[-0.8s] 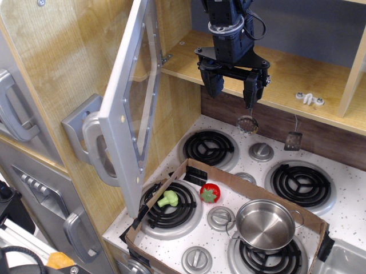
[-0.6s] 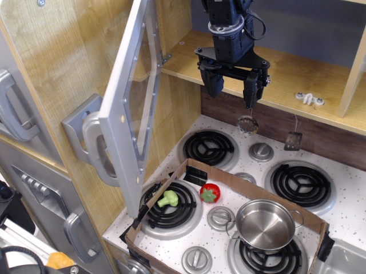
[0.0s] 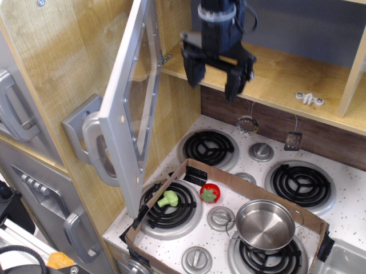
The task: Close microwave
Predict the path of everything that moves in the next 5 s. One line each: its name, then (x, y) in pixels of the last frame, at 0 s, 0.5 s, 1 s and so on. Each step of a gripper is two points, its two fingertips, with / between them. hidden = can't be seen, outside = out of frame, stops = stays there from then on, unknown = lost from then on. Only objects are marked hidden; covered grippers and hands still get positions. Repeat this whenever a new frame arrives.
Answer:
gray microwave door: (133, 100) (133, 100) (133, 100) (133, 100) (133, 100) (138, 101) (169, 100) (217, 89) (235, 77) (244, 67) (252, 56)
black robot gripper: (193, 86)/(230, 102) (158, 33)/(193, 52) (118, 1)/(151, 17) (80, 5)/(112, 26) (63, 24)/(94, 53) (77, 45)/(107, 71) (112, 49)/(140, 69) (154, 46)/(182, 64) (176, 43)/(204, 61) (193, 41)/(220, 59) (210, 39)/(237, 57)

